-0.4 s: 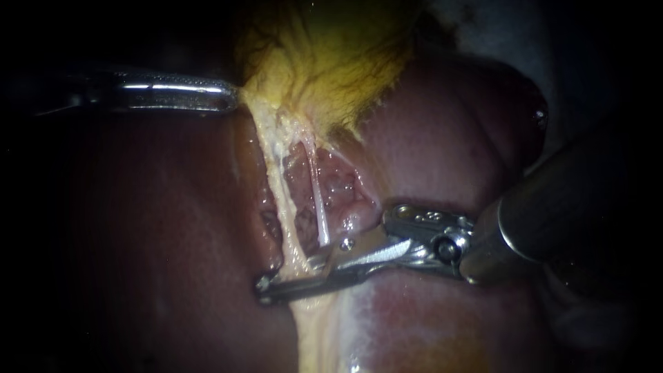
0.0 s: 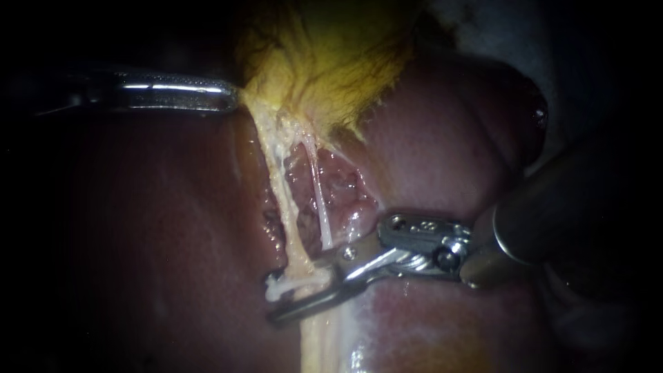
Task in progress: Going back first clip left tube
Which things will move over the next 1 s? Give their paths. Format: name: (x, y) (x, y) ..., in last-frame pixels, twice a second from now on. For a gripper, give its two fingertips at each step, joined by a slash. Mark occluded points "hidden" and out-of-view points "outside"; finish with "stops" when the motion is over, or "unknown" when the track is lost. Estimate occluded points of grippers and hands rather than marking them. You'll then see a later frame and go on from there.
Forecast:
right gripper: (276, 276)/(270, 317) (335, 214)/(339, 279) (381, 194)/(385, 262)

